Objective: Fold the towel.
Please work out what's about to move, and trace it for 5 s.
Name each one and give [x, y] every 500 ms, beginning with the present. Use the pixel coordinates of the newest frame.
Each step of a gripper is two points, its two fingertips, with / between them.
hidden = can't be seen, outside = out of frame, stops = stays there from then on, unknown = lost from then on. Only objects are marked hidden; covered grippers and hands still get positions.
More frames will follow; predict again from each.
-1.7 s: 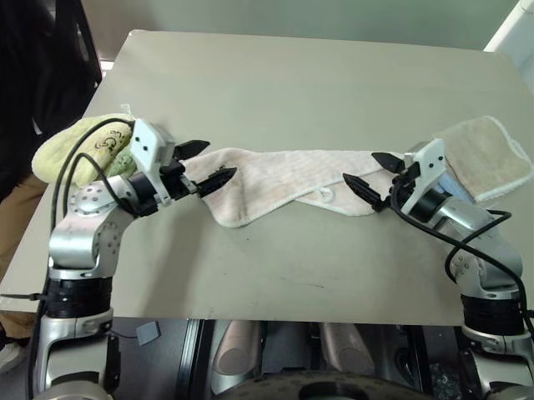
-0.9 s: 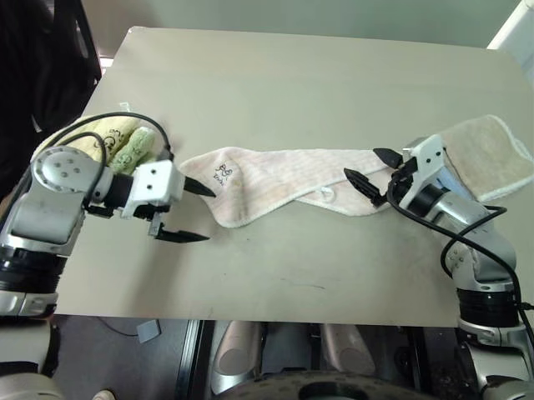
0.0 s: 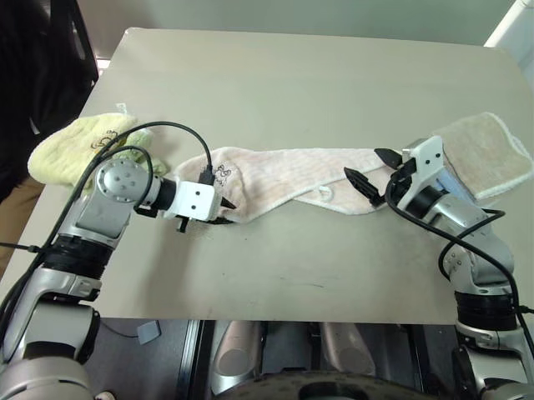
pale pink towel: [288, 178] [291, 178] [292, 177] [294, 167] [297, 142] [297, 77] [290, 149] [285, 193] [279, 182] [284, 181] [282, 177]
left gripper: [236, 208]/[234, 222] [223, 205]/[224, 213] [219, 203]/[222, 212] [209, 175]/[212, 183] [182, 103]/[186, 109] [149, 29]/[153, 34] [155, 130]/[159, 135] [154, 179]/[157, 185] [153, 151]/[157, 155] [171, 148]/[181, 157] [167, 128]/[193, 160]
right gripper: [374, 150]/[344, 168] [406, 134]/[378, 163] [408, 127]/[389, 161] [404, 124]/[400, 148] [427, 103]/[424, 114] [463, 40]/[460, 48] [421, 161]/[419, 169] [403, 229]/[400, 238] [392, 169]/[389, 176] [383, 162]/[380, 169] [402, 147]/[383, 179]

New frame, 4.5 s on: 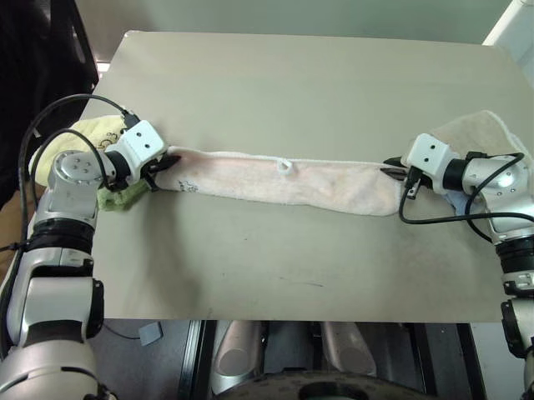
pale pink towel: [284, 181] [282, 177] [282, 177] [283, 177] [287, 177] [300, 178] [316, 171] [287, 175] [277, 177] [275, 177] [272, 177]
left gripper: [171, 148]/[181, 157] [167, 128]/[193, 160] [189, 120]/[215, 153] [209, 117]/[233, 152] [225, 125]/[247, 161] [247, 143]/[265, 180] [253, 149]/[270, 186] [262, 151]/[279, 188] [259, 158]/[277, 194] [236, 160]/[259, 185] [209, 181]/[238, 188]
right gripper: [383, 162]/[380, 169] [402, 147]/[383, 179] [387, 191]/[378, 198] [372, 221]/[367, 212] [379, 205]/[373, 191] [411, 198]/[408, 193] [421, 157]/[418, 151] [328, 163]/[324, 165] [305, 157]/[286, 173] [313, 164]/[301, 173] [317, 172]/[314, 173]

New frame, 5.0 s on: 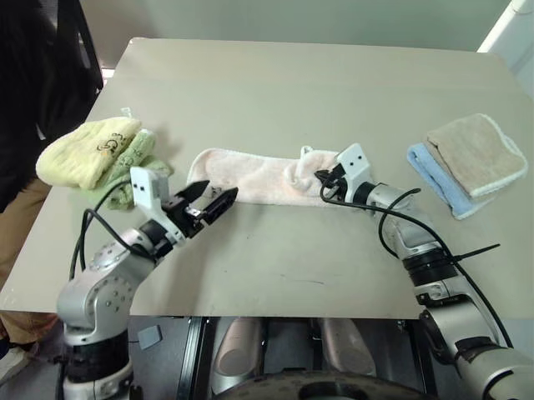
pale pink towel: [272, 177] [271, 178] [275, 177] [268, 175] [278, 168] [309, 179] stops
left gripper: [209, 181]/[238, 188] [201, 187]/[204, 182] [199, 180]/[208, 162] [193, 169]/[198, 161] [237, 143]/[239, 140] [333, 178]/[339, 185] [302, 141]/[320, 153] [298, 159]/[309, 167] [299, 153]/[302, 156] [272, 136]/[276, 135] [262, 160]/[267, 153]
right gripper: [317, 172]/[314, 173] [325, 138]/[322, 140] [322, 138]/[319, 141] [329, 144]/[326, 147] [359, 148]/[356, 150] [375, 150]/[371, 152] [362, 140]/[359, 142] [334, 158]/[331, 160] [329, 166]/[325, 169] [357, 155]/[347, 158] [375, 158]/[350, 165]

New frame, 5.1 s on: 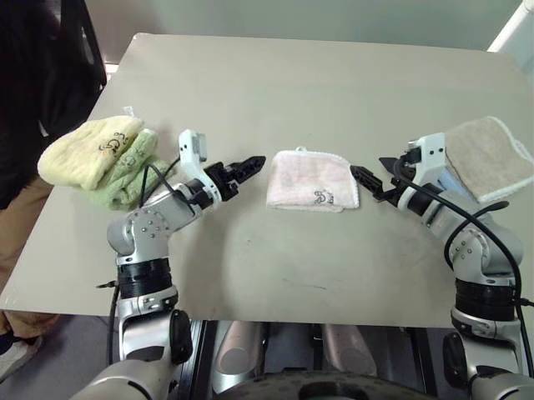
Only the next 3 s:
pale pink towel: [310, 181] [321, 181] [255, 116] [189, 51] [108, 71] [85, 148] [77, 148]
left gripper: [260, 165]/[265, 157] [292, 183]/[303, 173] [234, 123]/[241, 115] [176, 63]/[179, 57] [103, 87]/[105, 82] [109, 167]/[111, 160] [146, 204]/[150, 193]
right gripper: [379, 158]/[350, 166] [378, 155]/[350, 162] [387, 156]/[358, 162] [397, 157]/[367, 162] [395, 155]/[365, 160] [386, 153]/[357, 159] [377, 161]/[350, 167]

